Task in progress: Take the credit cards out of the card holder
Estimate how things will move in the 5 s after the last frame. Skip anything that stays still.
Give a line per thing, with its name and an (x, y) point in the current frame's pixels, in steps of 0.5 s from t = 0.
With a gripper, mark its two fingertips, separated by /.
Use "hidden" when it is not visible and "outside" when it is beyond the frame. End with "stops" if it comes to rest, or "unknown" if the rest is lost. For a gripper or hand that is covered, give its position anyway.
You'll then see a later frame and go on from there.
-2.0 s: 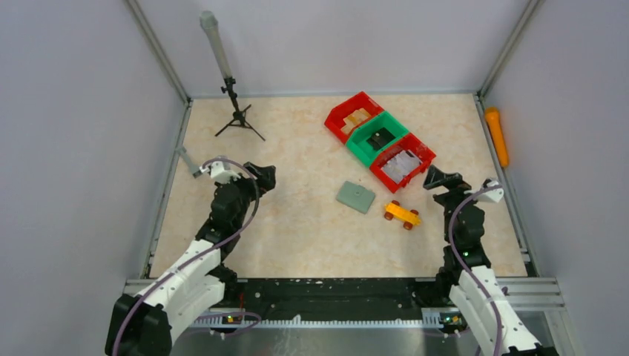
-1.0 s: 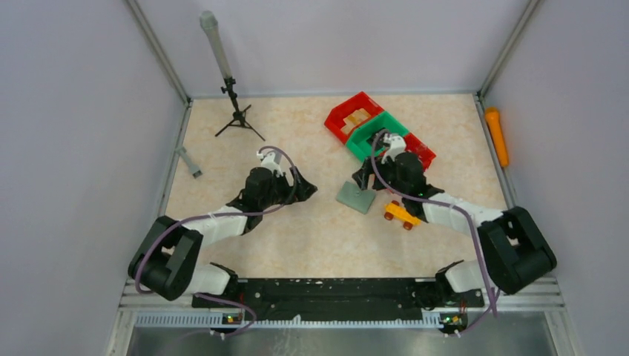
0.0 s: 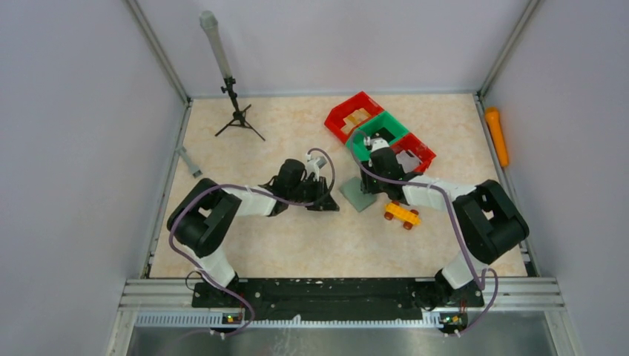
green card holder: (358, 195) (357, 195) (357, 195) (351, 196) (349, 197) (348, 197) (345, 197) (342, 196) stops
robot's left gripper: (337, 208)/(339, 208) (339, 206)/(341, 206) (338, 203)/(340, 203) (337, 201)/(337, 201) (327, 195)/(327, 195) (324, 200)/(331, 200) (328, 201)/(336, 200) (331, 199)/(336, 198) (330, 198)/(330, 198) stops
robot's right gripper: (362, 185)/(371, 184) (358, 186)/(366, 184) (370, 180)/(370, 180) (362, 189)/(362, 189) (360, 189)/(362, 189) (346, 193)/(364, 186) (346, 194)/(354, 191) (344, 195)/(350, 193) (342, 195)/(356, 191) (341, 191)/(356, 185) (335, 196)/(350, 190)

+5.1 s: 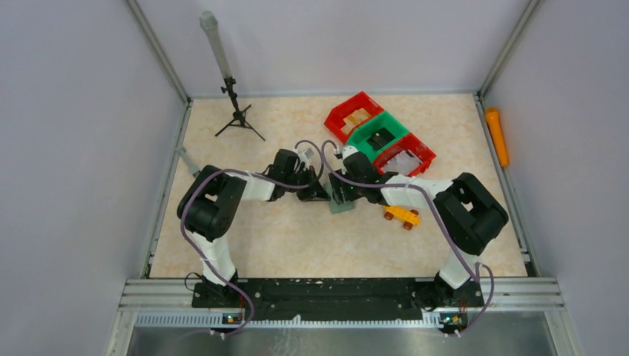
robot's left gripper: (329, 198)/(329, 198) (327, 195)/(327, 195) (327, 195)/(327, 195) (327, 195)/(327, 195) (326, 195)/(326, 195) (313, 196)/(329, 193) stops
robot's right gripper: (334, 196)/(350, 190) (355, 183)/(367, 180) (350, 181)/(364, 177) (341, 192)/(352, 187) (353, 187)/(353, 187) (349, 181)/(349, 181) (347, 182)/(347, 182) (346, 183)/(346, 183) stops

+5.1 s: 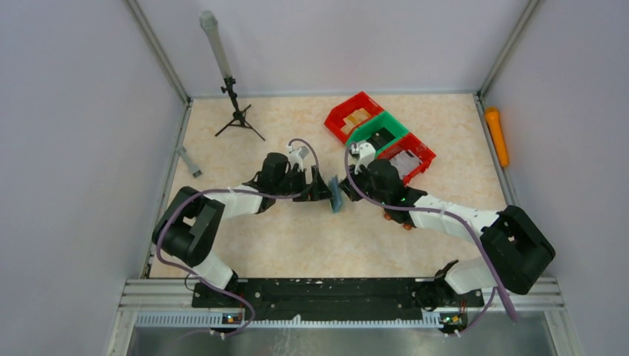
green card holder: (335, 194) (333, 194) (328, 195) (326, 197) (330, 198) (329, 198) (328, 199) (328, 199) (328, 199) (326, 198) (322, 197)
robot's left gripper: (318, 196)/(334, 195) (318, 196)/(329, 195) (315, 197)/(321, 196) (311, 197)/(321, 196) (310, 195)/(328, 192) (311, 195)/(333, 195) (314, 197)/(335, 198) (315, 198)/(335, 199) (310, 195)/(332, 195) (293, 196)/(317, 196) (281, 194)/(304, 189)
robot's right gripper: (340, 184)/(340, 184) (342, 184)/(342, 184) (345, 185)/(354, 182) (344, 192)/(356, 190) (346, 196)/(346, 196) (340, 194)/(340, 194) (339, 189)/(339, 189) stops

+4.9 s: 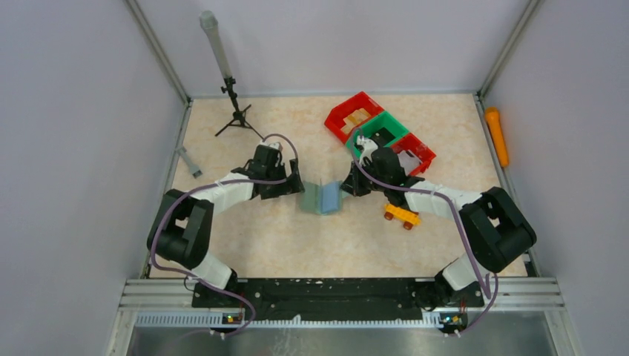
robot's left gripper: (280, 194)/(303, 189) (298, 191)/(318, 188) (319, 199)/(336, 198) (315, 198)/(335, 198) (315, 198)/(331, 198) (311, 196)/(319, 196) (310, 198)/(315, 197) (312, 195)/(314, 194) (311, 193)/(313, 192) (312, 192)/(314, 191) (298, 194)/(309, 191)
robot's right gripper: (341, 187)/(341, 187) (341, 187)/(341, 187) (340, 188)/(340, 188) (338, 187)/(338, 187) (339, 188)/(339, 188) (341, 187)/(341, 187) (335, 191)/(351, 188) (333, 194)/(352, 191) (331, 195)/(350, 193) (336, 195)/(348, 194) (347, 195)/(347, 195)

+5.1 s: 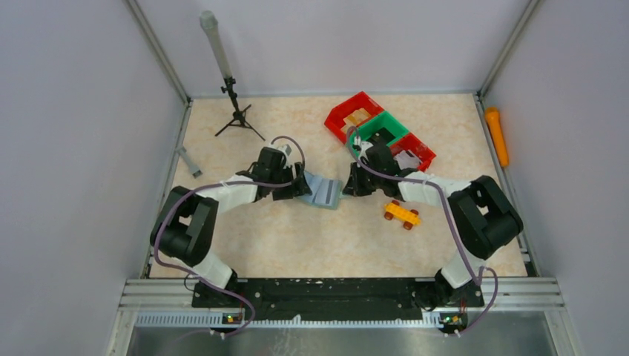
robot's left gripper: (293, 196)/(310, 192) (296, 193)/(318, 191) (301, 192)/(326, 196) (290, 189)/(316, 194) (267, 191)/(293, 187) (294, 189)/(318, 192) (305, 195)/(329, 200) (303, 196)/(327, 201) (305, 196)/(317, 198) (297, 192)/(313, 195) (294, 186)/(319, 191)

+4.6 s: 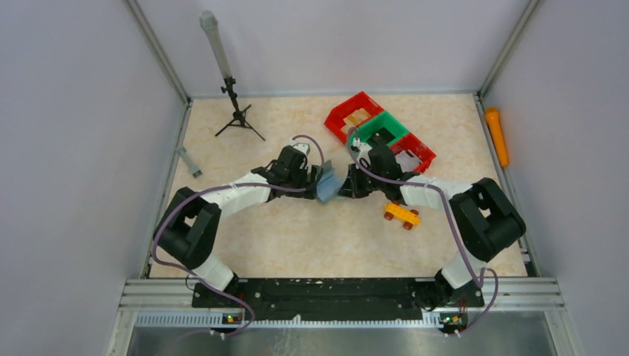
robot's left gripper: (294, 191)/(316, 194) (293, 184)/(317, 187) (303, 185)/(321, 187) (307, 189)/(309, 189) (309, 196)/(309, 196) (310, 202)/(316, 202) (305, 201)/(318, 201) (310, 196)/(330, 198) (314, 195)/(334, 197) stops

